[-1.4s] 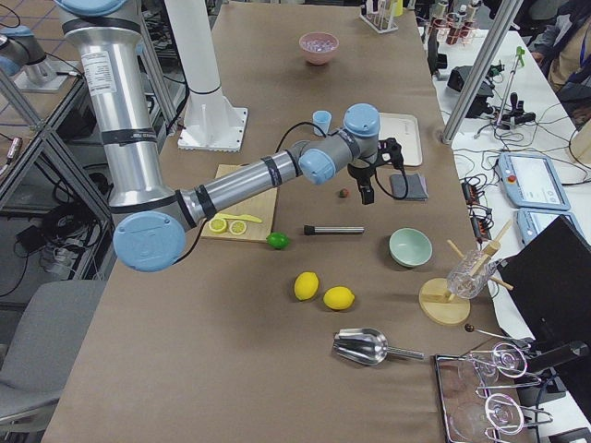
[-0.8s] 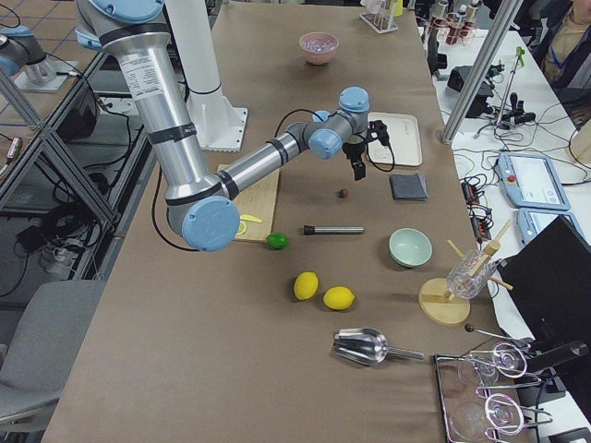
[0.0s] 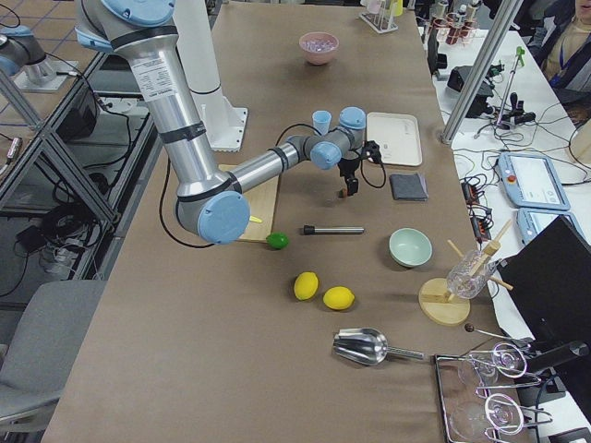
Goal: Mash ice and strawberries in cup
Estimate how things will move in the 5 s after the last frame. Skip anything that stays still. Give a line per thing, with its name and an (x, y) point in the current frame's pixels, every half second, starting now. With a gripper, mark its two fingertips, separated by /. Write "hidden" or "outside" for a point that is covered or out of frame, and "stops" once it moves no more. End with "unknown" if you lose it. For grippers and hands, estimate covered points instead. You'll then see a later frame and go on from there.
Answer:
small red strawberry: (344, 193) (344, 193) (344, 193) (344, 193) (350, 175) (357, 156) (363, 138) (353, 125) (344, 112) (337, 110) (330, 109)
robot's left gripper: outside outside outside outside outside outside (356, 1)/(346, 4) (356, 4)/(346, 7) stops
robot's right gripper: (343, 178)/(350, 196) (344, 180)/(352, 197) (342, 187)/(351, 203) (343, 186)/(351, 199) (345, 193)/(348, 198) (360, 167)/(363, 173) (364, 134)/(367, 140) (356, 116)/(359, 122) (344, 109)/(348, 114) (331, 106)/(335, 110) (327, 103)/(331, 108)

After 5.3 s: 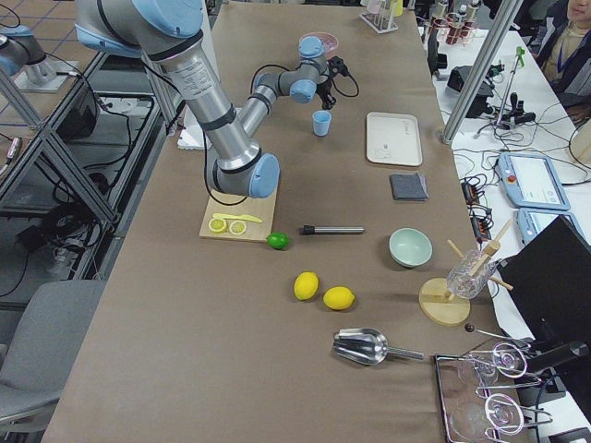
robot's left gripper: (353, 6)/(343, 9) (352, 6)/(342, 9) (352, 6)/(342, 10) (353, 6)/(343, 9) (362, 5)/(352, 8) (369, 6)/(358, 9) (373, 4)/(361, 9) (375, 3)/(363, 7) stops
robot's right gripper: (327, 105)/(331, 110) (326, 107)/(331, 112) (324, 102)/(334, 113) (335, 107)/(347, 122) (355, 134)/(364, 151) (365, 168)/(371, 187) (363, 191)/(368, 210) (359, 210)/(365, 230) (360, 224)/(366, 243) (361, 222)/(364, 242) (359, 221)/(361, 237)

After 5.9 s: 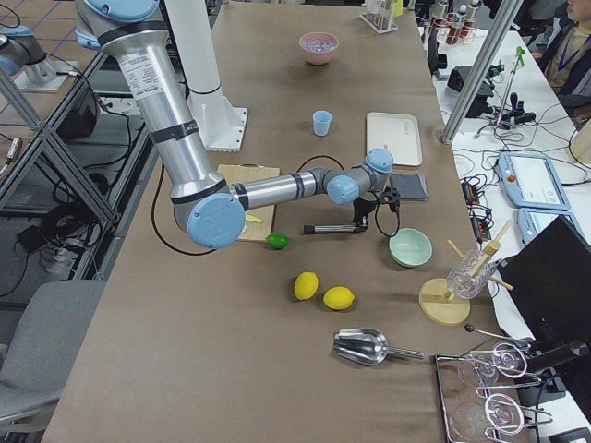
steel muddler with black tip: (333, 229) (336, 221) (350, 190) (365, 154) (373, 125) (369, 109) (365, 92) (358, 87) (349, 90) (341, 92) (336, 90)
robot's left gripper: (376, 2)/(364, 7) (376, 2)/(364, 7) (375, 3)/(363, 9) (370, 9)/(360, 14) (365, 12)/(358, 17) (364, 9)/(359, 14) stops
robot's right gripper: (356, 222)/(357, 234) (358, 217)/(359, 223) (374, 189)/(375, 195) (390, 143)/(392, 150) (397, 112)/(399, 118) (390, 93)/(392, 99) (383, 74)/(386, 80) (367, 64)/(369, 70) (355, 67)/(358, 73) (350, 74)/(352, 79) (344, 72)/(346, 77)

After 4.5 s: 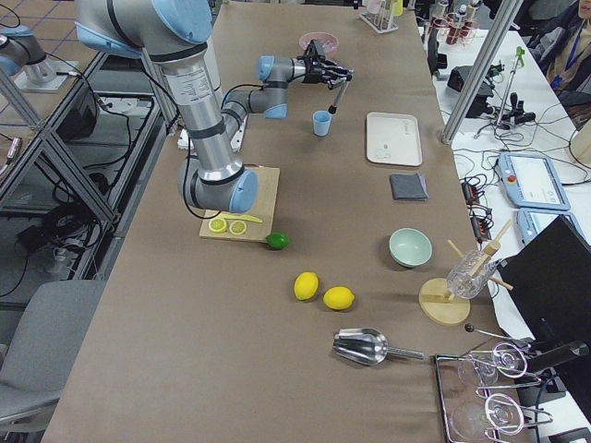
steel muddler with black tip: (341, 92) (336, 90) (329, 91) (329, 92) (330, 93) (331, 95) (331, 97) (331, 93) (331, 89) (331, 91) (330, 96)
robot's right gripper: (351, 74)/(353, 79) (345, 72)/(347, 77) (337, 73)/(339, 77) (336, 76)/(338, 81) (336, 75)/(338, 80) (338, 77)/(340, 82) (338, 82)/(340, 86) (335, 83)/(337, 88) (338, 74)/(341, 78) (339, 72)/(342, 76) (338, 79)/(340, 84)

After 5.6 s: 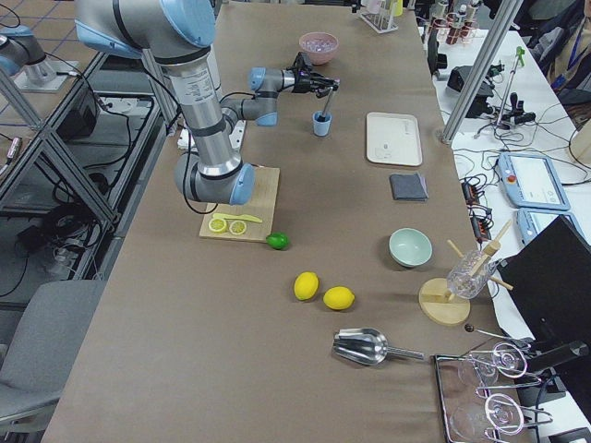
steel muddler with black tip: (329, 102) (338, 96) (348, 90) (358, 93) (370, 129) (382, 164) (363, 192) (343, 219) (336, 227) stops
robot's left gripper: (358, 13)/(355, 16) (360, 13)/(356, 16) (360, 12)/(356, 15) (363, 11)/(358, 14) (366, 9)/(360, 12) (369, 5)/(362, 8) (370, 2)/(362, 6) (371, 1)/(362, 4) stops
robot's right gripper: (336, 85)/(338, 89) (339, 72)/(341, 77) (351, 65)/(354, 70) (371, 71)/(374, 77) (395, 112)/(398, 119) (406, 153)/(407, 161) (389, 187)/(390, 195) (366, 213)/(366, 221) (355, 217)/(355, 225) stops

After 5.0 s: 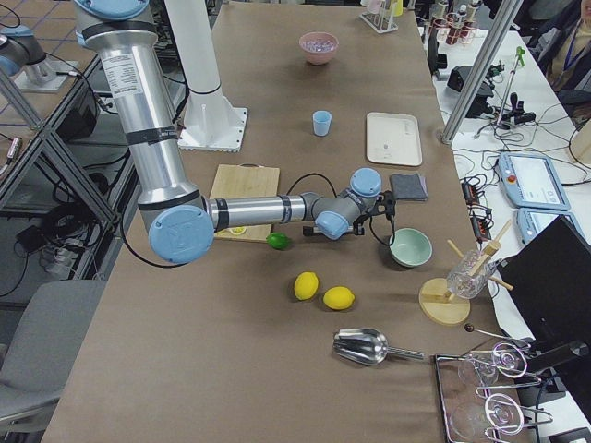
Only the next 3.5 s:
robot's left gripper: outside/(362, 1) outside/(363, 1) outside/(362, 0) outside outside outside outside outside/(365, 1)
robot's right gripper: (356, 221)/(356, 229) (356, 218)/(358, 235) (369, 212)/(370, 238) (386, 225)/(389, 254) (384, 242)/(388, 273) (360, 232)/(364, 263) (354, 235)/(359, 266) (351, 240)/(357, 270)

